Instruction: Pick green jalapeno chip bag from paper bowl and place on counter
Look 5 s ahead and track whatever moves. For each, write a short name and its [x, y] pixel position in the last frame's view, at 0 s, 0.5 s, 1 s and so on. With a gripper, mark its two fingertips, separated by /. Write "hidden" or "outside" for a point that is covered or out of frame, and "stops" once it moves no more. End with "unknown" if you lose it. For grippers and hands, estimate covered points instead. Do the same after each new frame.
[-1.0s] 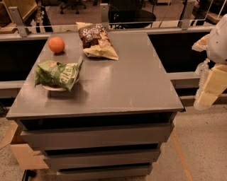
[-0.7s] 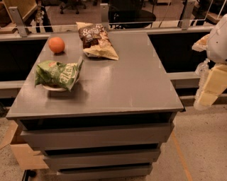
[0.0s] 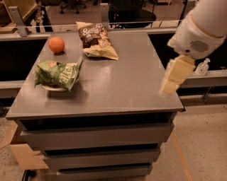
green jalapeno chip bag: [59, 74] [59, 74] [59, 74] [59, 74] [59, 74] [59, 74] [59, 74] [58, 74] [58, 75] [61, 72] [67, 60]
robot gripper: [164, 96]/[164, 86] [128, 88]/[128, 79] [92, 80]/[92, 72] [87, 79]/[87, 72] [73, 77]/[74, 70] [60, 79]/[62, 71] [53, 83]/[56, 74] [50, 85]/[53, 75] [49, 83]/[52, 76] [52, 73]/[53, 70] [58, 59]/[59, 57]

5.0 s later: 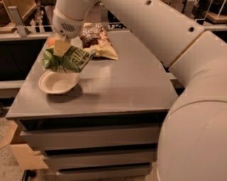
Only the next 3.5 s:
green jalapeno chip bag: [67, 60] [83, 54] [105, 56] [114, 62] [116, 68] [115, 68] [116, 72] [116, 72]
robot gripper: [58, 59]/[59, 57] [74, 54]/[75, 52] [95, 55]/[96, 53] [105, 61]/[105, 59] [106, 67]/[107, 65] [106, 67]/[107, 65] [103, 72]/[106, 64] [111, 68]/[113, 61]

